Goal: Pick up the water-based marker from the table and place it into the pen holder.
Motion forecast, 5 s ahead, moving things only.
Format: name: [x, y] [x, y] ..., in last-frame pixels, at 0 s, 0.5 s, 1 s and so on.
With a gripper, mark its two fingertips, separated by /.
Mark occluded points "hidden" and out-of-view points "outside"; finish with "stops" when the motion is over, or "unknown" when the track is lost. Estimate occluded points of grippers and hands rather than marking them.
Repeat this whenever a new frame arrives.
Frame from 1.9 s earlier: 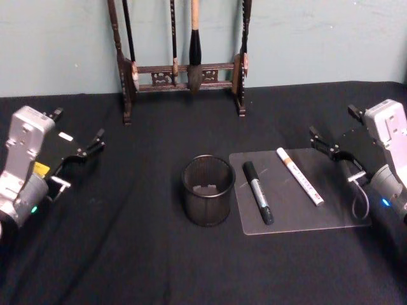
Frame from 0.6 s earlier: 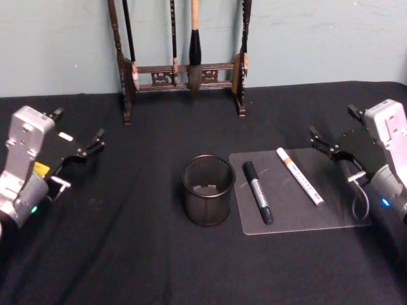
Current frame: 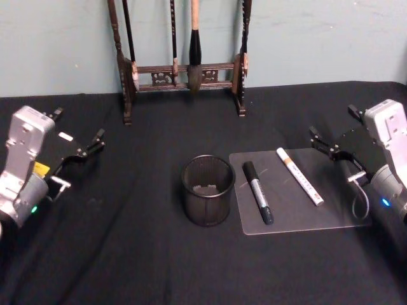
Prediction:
white marker with orange band: [300, 177] [300, 177] [300, 177] [300, 177] [300, 177] [300, 177] [300, 177] [300, 177] [299, 177] [298, 177] [289, 132]
robot's right gripper: [314, 133]/[352, 112] [303, 136]/[339, 116] [292, 152]/[324, 134] [282, 166]/[312, 148] [280, 174]/[310, 157] [280, 180]/[310, 163] [282, 183]/[311, 166] [282, 183]/[310, 166] [287, 179]/[304, 169] [294, 176]/[299, 173] [286, 136]/[292, 133]

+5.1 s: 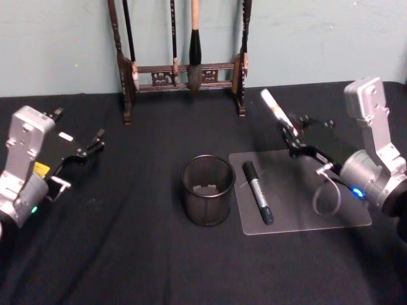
white marker with orange band: [287, 123] [244, 127] [207, 133] [197, 145] [196, 152] [201, 172] [204, 180] stops
robot's right gripper: [282, 124]/[288, 120] [238, 113]/[244, 109] [204, 139]/[209, 135] [194, 149]/[199, 145] [191, 151]/[197, 147] [189, 152]/[199, 144] [181, 158]/[205, 138] [218, 109]/[252, 89] [262, 133]/[297, 116] [249, 172]/[280, 153] [241, 179]/[271, 160]

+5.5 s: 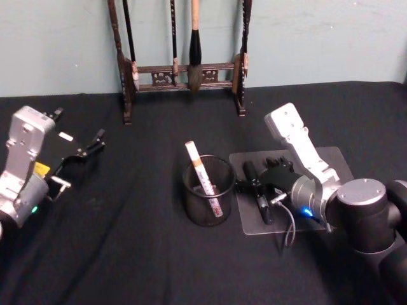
black marker with gray label: [258, 193] [258, 193] [258, 193] [258, 193] [256, 168] [254, 143] [240, 126] [218, 139] [208, 145] [206, 149] [204, 154]
robot's right gripper: [239, 183]/[269, 164] [238, 185]/[268, 167] [239, 184]/[267, 167] [245, 180]/[260, 171] [249, 175]/[257, 171] [247, 137]/[256, 133] [227, 108]/[236, 103] [205, 122]/[214, 117] [194, 128]/[203, 123] [194, 132]/[202, 127] [192, 136]/[200, 131]

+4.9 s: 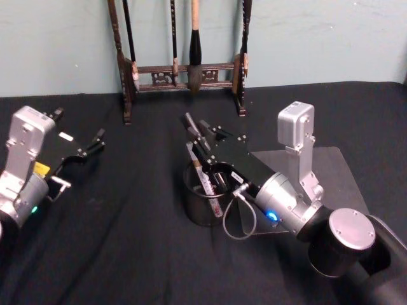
white marker with orange band: [204, 180] [205, 180] [198, 185] stops
black marker with gray label: [205, 152] [204, 155] [205, 174] [204, 179] stops
robot's right gripper: [192, 135]/[200, 130] [191, 139]/[200, 134] [188, 139]/[202, 131] [180, 144]/[209, 126] [228, 105]/[264, 90] [289, 119]/[328, 105] [281, 142]/[317, 124] stops

